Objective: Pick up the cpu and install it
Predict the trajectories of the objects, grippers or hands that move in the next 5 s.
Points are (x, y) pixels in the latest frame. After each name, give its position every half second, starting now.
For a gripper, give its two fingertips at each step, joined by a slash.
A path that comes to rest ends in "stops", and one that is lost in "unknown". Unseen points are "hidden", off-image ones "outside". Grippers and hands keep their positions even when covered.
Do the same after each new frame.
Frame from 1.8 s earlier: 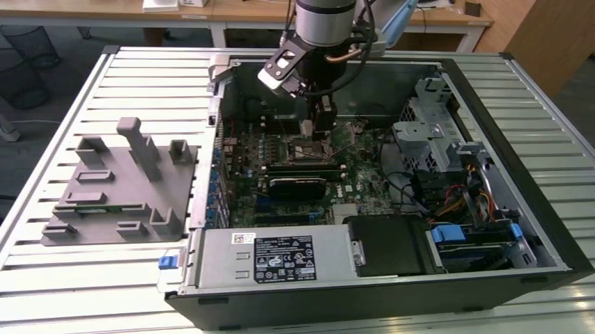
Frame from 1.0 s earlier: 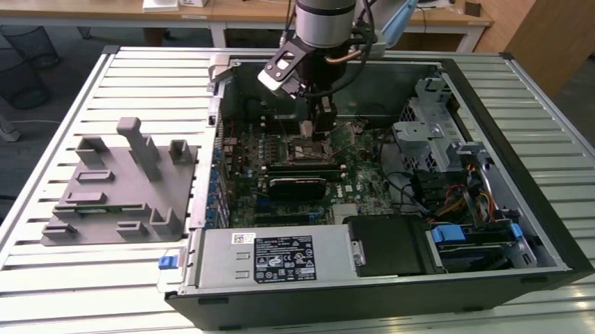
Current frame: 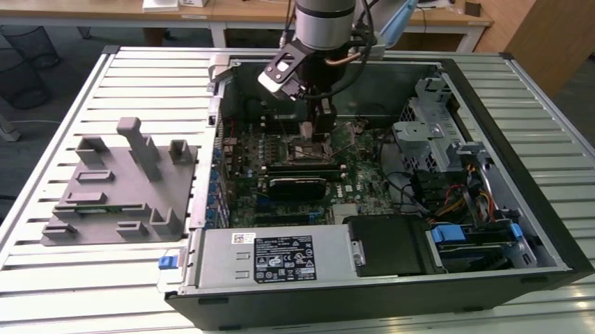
silver square CPU: (313, 130) (313, 132) (312, 133) (312, 134) (311, 136) (311, 138) (310, 139) stops
gripper: (317, 144)/(312, 128) (316, 146)/(312, 129) (316, 147)/(312, 131) (315, 148)/(311, 132) (314, 151)/(310, 134) (313, 152)/(309, 135) stops

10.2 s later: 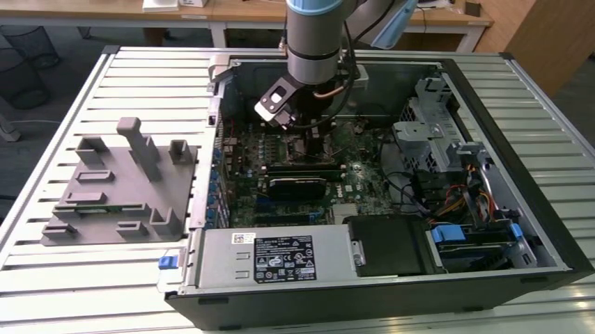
gripper: (309, 162)/(305, 144) (309, 162)/(305, 143) (309, 161)/(305, 142) (309, 159)/(305, 140) (308, 154)/(306, 143) (308, 149)/(307, 146) (308, 146)/(308, 146) stops

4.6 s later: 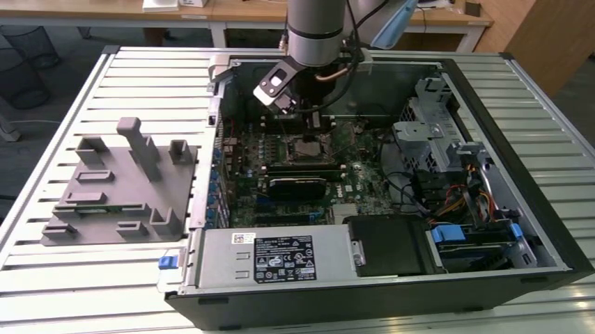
gripper: (308, 144)/(308, 144) (308, 142)/(308, 142) (308, 141)/(308, 141) (309, 139)/(309, 139) (309, 137)/(309, 137) (309, 136)/(309, 135) (309, 134)/(309, 134) (309, 133)/(309, 133) stops

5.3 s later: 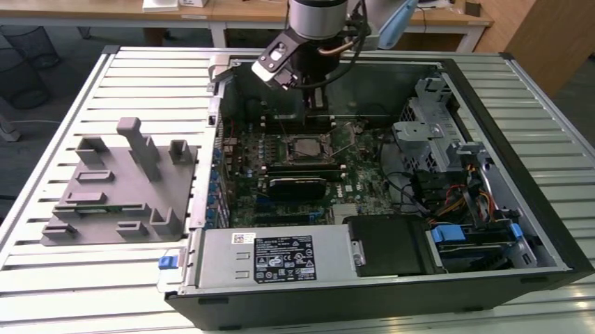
gripper: (310, 127)/(310, 127) (310, 126)/(310, 126) (310, 124)/(310, 124) (310, 122)/(310, 122) (311, 120)/(311, 120) stops

